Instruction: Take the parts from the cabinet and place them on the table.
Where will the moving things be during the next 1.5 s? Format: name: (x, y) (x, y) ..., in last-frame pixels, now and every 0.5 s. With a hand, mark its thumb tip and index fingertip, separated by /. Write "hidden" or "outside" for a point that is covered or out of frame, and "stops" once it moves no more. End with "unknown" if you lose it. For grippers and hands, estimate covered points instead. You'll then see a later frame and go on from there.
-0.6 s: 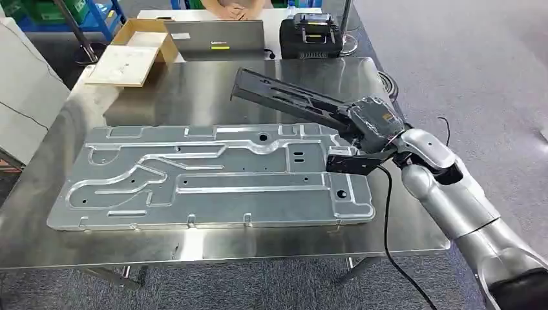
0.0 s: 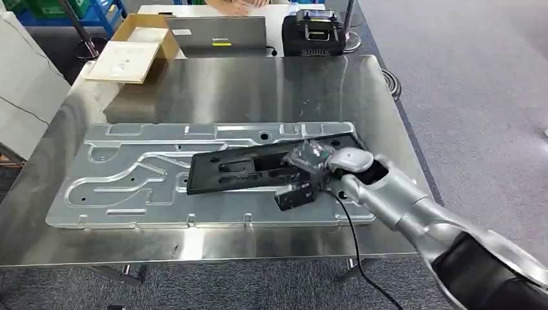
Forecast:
long black plastic panel: (276, 163) (268, 169) (255, 176) (250, 176)
right robot hand: (293, 176)/(283, 158) (292, 179)/(280, 143) (386, 190)/(385, 93) (535, 216)/(541, 67)

